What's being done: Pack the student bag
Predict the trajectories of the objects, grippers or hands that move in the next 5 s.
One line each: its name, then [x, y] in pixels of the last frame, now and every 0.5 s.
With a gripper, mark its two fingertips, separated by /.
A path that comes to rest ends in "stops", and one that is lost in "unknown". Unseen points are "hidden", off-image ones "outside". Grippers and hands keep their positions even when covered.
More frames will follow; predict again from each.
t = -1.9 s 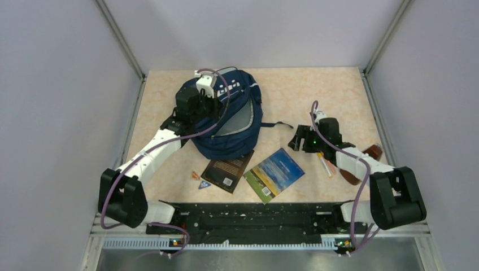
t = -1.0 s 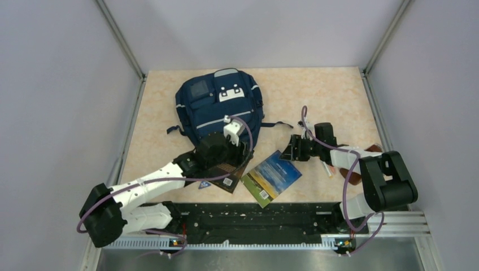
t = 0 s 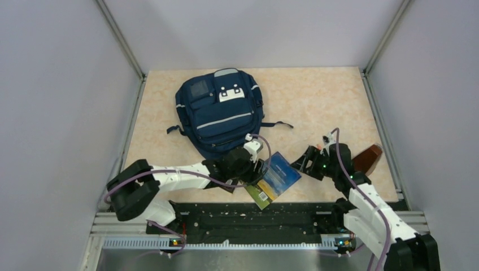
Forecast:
blue and green book: [271, 180] [271, 179] [273, 174] [276, 170] [278, 167] [281, 165] [280, 166] [280, 165] [278, 153] [269, 142] [270, 139]
robot's left gripper: [251, 170]/[262, 177] [250, 166]/[262, 172] [257, 172]/[268, 175] [257, 174]/[269, 175] [263, 170]/[273, 170] [267, 165]/[275, 165] [265, 170]/[273, 168] [271, 169]/[275, 168] [275, 160]/[275, 160] [265, 150]/[265, 150] [265, 149]/[265, 149]
robot's right gripper: [291, 165]/[302, 170] [289, 174]/[299, 181] [282, 150]/[292, 157] [288, 157]/[300, 163] [285, 166]/[297, 171] [286, 166]/[296, 171] [286, 167]/[297, 171] [286, 167]/[297, 171] [286, 161]/[300, 165] [282, 149]/[290, 147] [274, 149]/[278, 145]

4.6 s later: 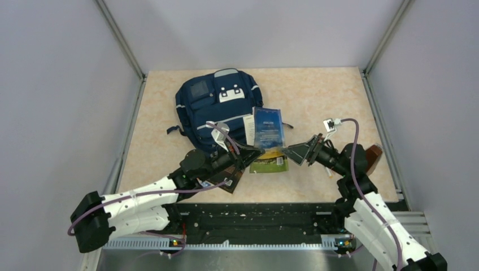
blue and green book: [268, 141] [270, 139] [270, 137] [278, 134] [299, 134] [302, 141] [299, 140] [296, 142] [294, 143] [286, 144] [268, 140]
robot's left gripper: [264, 150]/[264, 150] [265, 149]/[265, 149] [264, 147]/[264, 147] [246, 135]/[258, 143] [224, 133]/[238, 142] [219, 129]/[232, 139] [216, 123]/[230, 132] [219, 122]/[232, 132] [226, 128]/[231, 133] [224, 116]/[224, 116] [222, 116]/[222, 116]
robot's right gripper: [281, 149]/[288, 146] [274, 149]/[278, 144] [274, 147]/[275, 145] [277, 143]/[277, 143] [301, 142]/[301, 142] [301, 149]/[301, 149] [298, 149]/[299, 149] [295, 151]/[296, 151] [294, 151]/[295, 151] [288, 152]/[288, 152] [271, 148]/[272, 148]

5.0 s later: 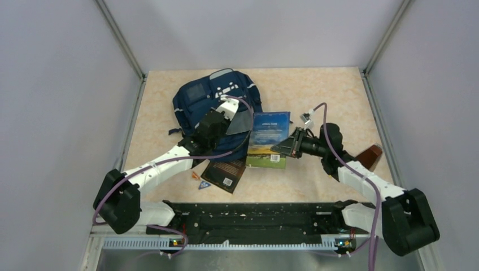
blue and green book: [268, 140] [258, 136] [249, 141] [242, 139] [237, 131] [237, 124] [239, 124] [238, 124] [234, 121] [231, 118] hidden
robot's right gripper: [271, 148]/[271, 148] [261, 142]/[262, 143] [253, 148]/[253, 148] [246, 145]/[246, 145] [237, 134]/[237, 134] [237, 122]/[245, 125] [257, 131]/[264, 132] [255, 135]/[257, 136] [252, 133]/[252, 133] [249, 116]/[249, 116] [237, 111]/[237, 111]

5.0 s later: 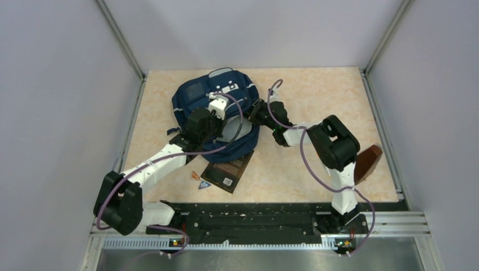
robot's left gripper: [225, 121]/[226, 121] [225, 120]/[226, 121] [211, 122]/[227, 126] [205, 169]/[218, 166] [198, 175]/[212, 170] stops
robot's right gripper: [238, 111]/[238, 112] [236, 110]/[242, 113] [259, 121]/[270, 122] [266, 144]/[276, 144] [263, 147]/[273, 147] stops

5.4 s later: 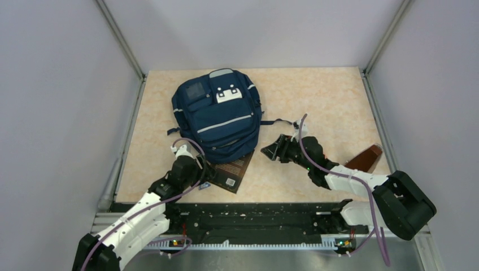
dark brown book: [230, 166] [230, 166] [232, 166] [237, 166] [239, 167] [241, 168] [242, 169] [244, 168] [262, 153] [279, 139] [286, 133]
robot's left gripper: [205, 176]/[215, 171] [207, 176]/[217, 170] [216, 174]/[216, 174] [224, 170]/[224, 170] [236, 154]/[236, 154] [237, 155]/[237, 155] [237, 157]/[237, 157] [237, 161]/[237, 160] [217, 154]/[230, 157] [220, 143]/[235, 148] [220, 128]/[237, 139]
robot's right gripper: [262, 149]/[271, 150] [262, 150]/[271, 150] [262, 152]/[271, 153] [267, 168]/[275, 171] [265, 163]/[271, 167] [263, 159]/[266, 167] [256, 153]/[257, 163] [248, 165]/[250, 171] [257, 174]/[258, 174] [282, 149]/[283, 150] [298, 137]/[298, 137]

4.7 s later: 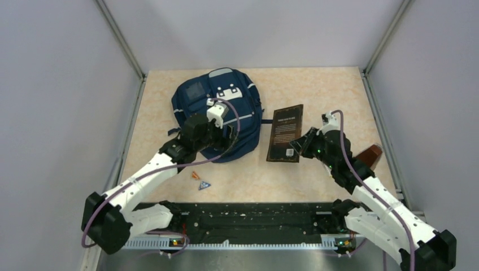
dark brown book: [285, 134] [286, 132] [286, 132] [285, 132] [280, 133] [269, 137] [258, 136] [250, 127] [242, 124] [237, 124] [232, 119]
robot's left gripper: [222, 132]/[236, 139] [221, 124]/[238, 137] [222, 125]/[237, 139] [226, 126]/[231, 131] [222, 119]/[222, 119] stops
robot's right gripper: [291, 141]/[292, 141] [296, 136]/[296, 136] [292, 139]/[293, 139] [293, 139]/[293, 139] [289, 141]/[289, 141] [274, 143]/[275, 143] [266, 139]/[266, 140] [257, 129]/[257, 130] [250, 125]/[250, 125] [243, 126]/[243, 126] [235, 120]/[235, 121]

